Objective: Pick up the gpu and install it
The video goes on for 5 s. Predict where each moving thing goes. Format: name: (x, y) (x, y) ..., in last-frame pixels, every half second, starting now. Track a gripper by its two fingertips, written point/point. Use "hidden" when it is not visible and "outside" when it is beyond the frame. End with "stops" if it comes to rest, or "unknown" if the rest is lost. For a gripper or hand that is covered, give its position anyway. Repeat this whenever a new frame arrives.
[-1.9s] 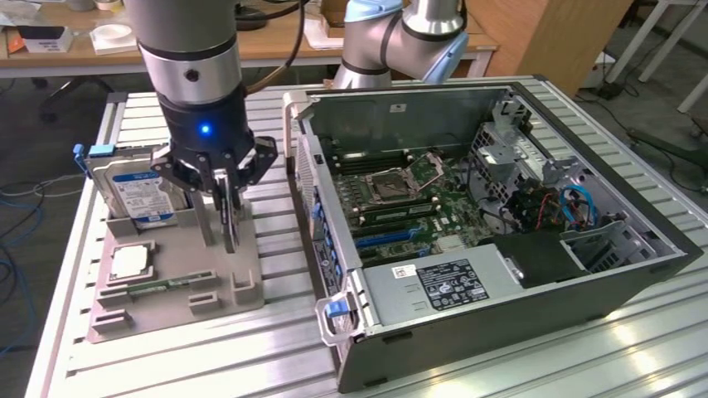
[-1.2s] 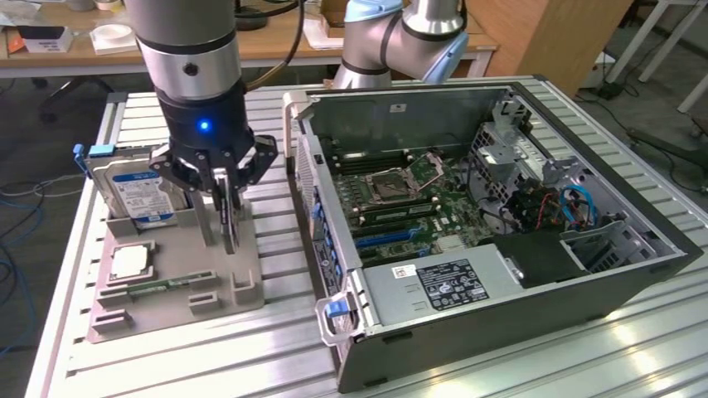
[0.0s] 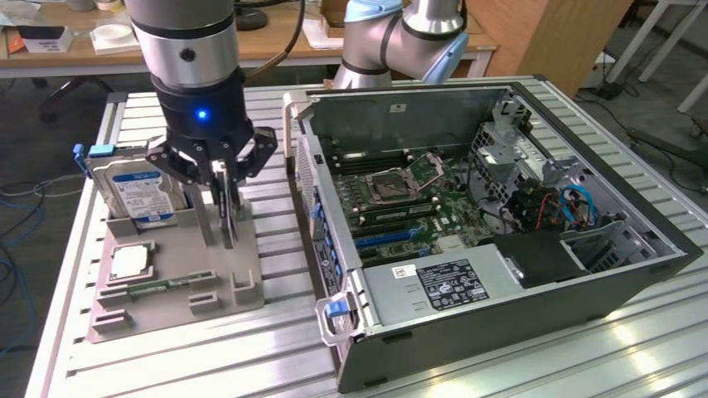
graphics card: (226, 203) (225, 200) (224, 196) (223, 193) (222, 189) (222, 184) (221, 179) (220, 175) (219, 171) (218, 167) (217, 163)
gripper: (234, 200)/(220, 202) (234, 197)/(219, 199) (233, 193)/(218, 195) (232, 190)/(218, 192) (232, 186)/(217, 188) (231, 181)/(216, 183) (230, 178)/(215, 180) (229, 174)/(214, 176) (229, 171)/(213, 173) (228, 167)/(212, 169) (227, 163)/(212, 165)

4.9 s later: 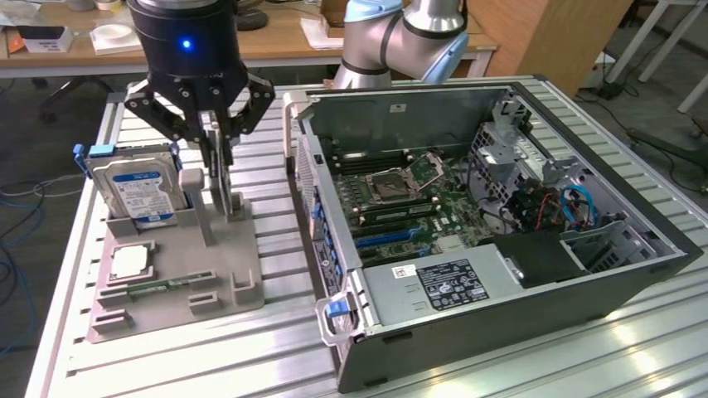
graphics card: (217, 164) (216, 159) (215, 155) (214, 151) (214, 149) (217, 147) (220, 146) (224, 145) (228, 144) (233, 142) (239, 139)
gripper: (227, 164)/(212, 166) (227, 160)/(211, 162) (226, 156)/(210, 158) (225, 154)/(209, 155) (225, 153)/(209, 155) (225, 153)/(208, 155) (225, 153)/(208, 155) (226, 153)/(209, 155) (239, 152)/(223, 153) (250, 150)/(234, 152) (251, 146)/(235, 147)

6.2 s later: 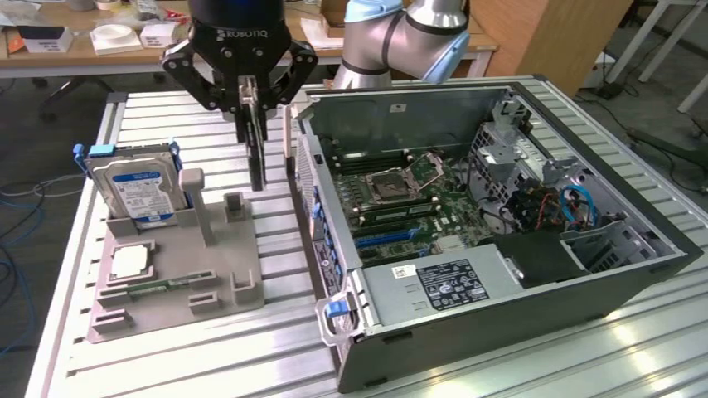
graphics card: (252, 133) (258, 131) (263, 130) (269, 129) (274, 129) (280, 129) (285, 128) (291, 128) (297, 127) (301, 127) (307, 127)
gripper: (260, 140)/(244, 142) (265, 140)/(249, 141) (270, 139)/(254, 141) (275, 139)/(259, 140) (280, 138)/(264, 140) (285, 138)/(269, 139) (290, 137)/(274, 139) (294, 137)/(279, 138) (299, 137)/(283, 138) (304, 136)/(289, 137) (309, 135)/(294, 137)

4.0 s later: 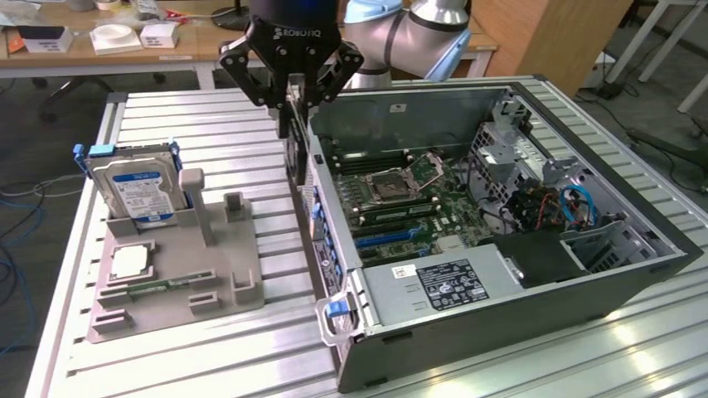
graphics card: (297, 127) (301, 127) (307, 127) (314, 126) (323, 126) (331, 125) (339, 125) (346, 125) (352, 125) (358, 125) (365, 125)
gripper: (299, 137)/(283, 138) (304, 136)/(289, 137) (309, 135)/(294, 137) (316, 135)/(301, 136) (323, 134)/(309, 135) (330, 133)/(316, 135) (338, 133)/(323, 134) (345, 132)/(331, 133) (352, 131)/(338, 132) (359, 131)/(345, 132) (365, 130)/(352, 131)

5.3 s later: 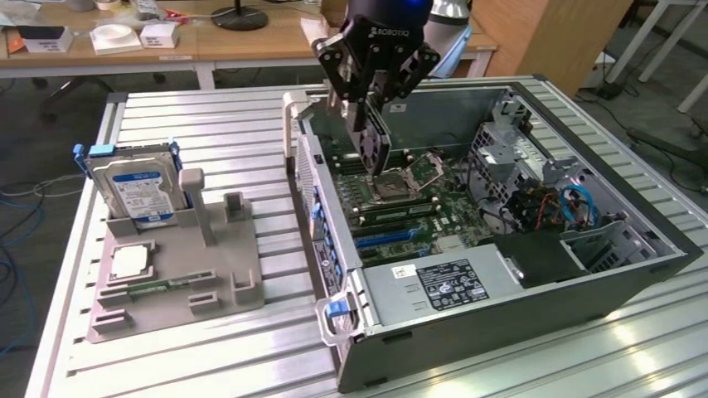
graphics card: (368, 125) (374, 125) (377, 125) (377, 125) (377, 125) (378, 125) (382, 126) (385, 126) (388, 127) stops
gripper: (369, 130)/(356, 131) (373, 129)/(360, 130) (375, 129)/(362, 130) (375, 129)/(362, 130) (375, 129)/(362, 130) (377, 130)/(363, 131) (380, 131)/(367, 132) (386, 133)/(373, 134) stops

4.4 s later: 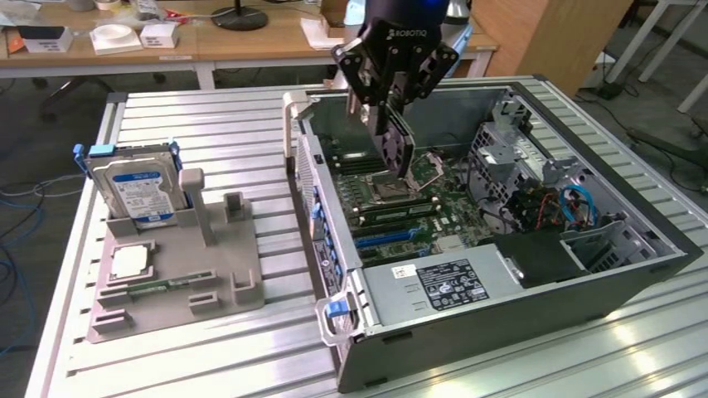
graphics card: (391, 127) (392, 126) (394, 124) (395, 123) (398, 122) (400, 122) (403, 122) (406, 122) (413, 121) (422, 121) (426, 121)
gripper: (389, 133)/(376, 135) (391, 132)/(378, 134) (391, 128)/(378, 129) (393, 127)/(380, 128) (396, 126)/(383, 128) (398, 126)/(386, 127) (401, 126)/(388, 127) (404, 125)/(391, 127) (414, 124)/(401, 126) (419, 123)/(407, 125) (423, 123)/(411, 124)

